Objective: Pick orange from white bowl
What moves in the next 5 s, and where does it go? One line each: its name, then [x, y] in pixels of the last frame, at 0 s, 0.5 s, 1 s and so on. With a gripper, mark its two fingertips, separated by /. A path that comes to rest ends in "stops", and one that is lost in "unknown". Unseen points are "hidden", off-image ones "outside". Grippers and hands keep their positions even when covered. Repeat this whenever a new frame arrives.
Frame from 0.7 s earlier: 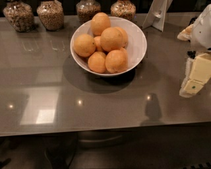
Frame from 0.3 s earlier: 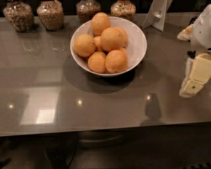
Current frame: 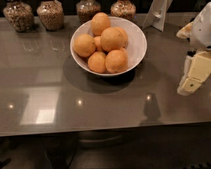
robot gripper: [183, 92]/[178, 35] [168, 80]/[171, 27] [155, 71]/[164, 23] [142, 63]/[156, 20] [130, 55]/[148, 17] [119, 53]/[138, 17] [112, 50]/[129, 20] [108, 48]/[122, 23] [105, 49]/[118, 25] [106, 49]/[117, 29] [106, 50]/[117, 30]

